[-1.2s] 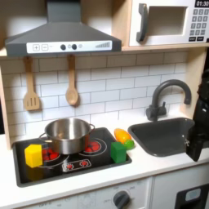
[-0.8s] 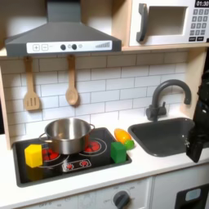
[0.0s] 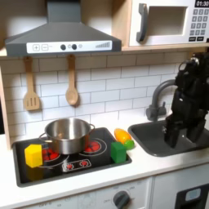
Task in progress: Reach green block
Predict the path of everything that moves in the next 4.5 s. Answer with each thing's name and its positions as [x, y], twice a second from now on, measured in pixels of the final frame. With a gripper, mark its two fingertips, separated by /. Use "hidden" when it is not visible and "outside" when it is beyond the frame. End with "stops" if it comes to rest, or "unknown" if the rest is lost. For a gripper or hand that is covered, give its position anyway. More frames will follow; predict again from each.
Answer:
gripper: [170, 144]/[188, 138] [151, 139]/[168, 135] [137, 137]/[154, 132] [124, 135]/[141, 131] [119, 138]/[135, 134] [115, 141]/[131, 136] [112, 145]/[128, 140] [111, 150]/[127, 145] [110, 154]/[126, 151] [109, 158]/[125, 154]

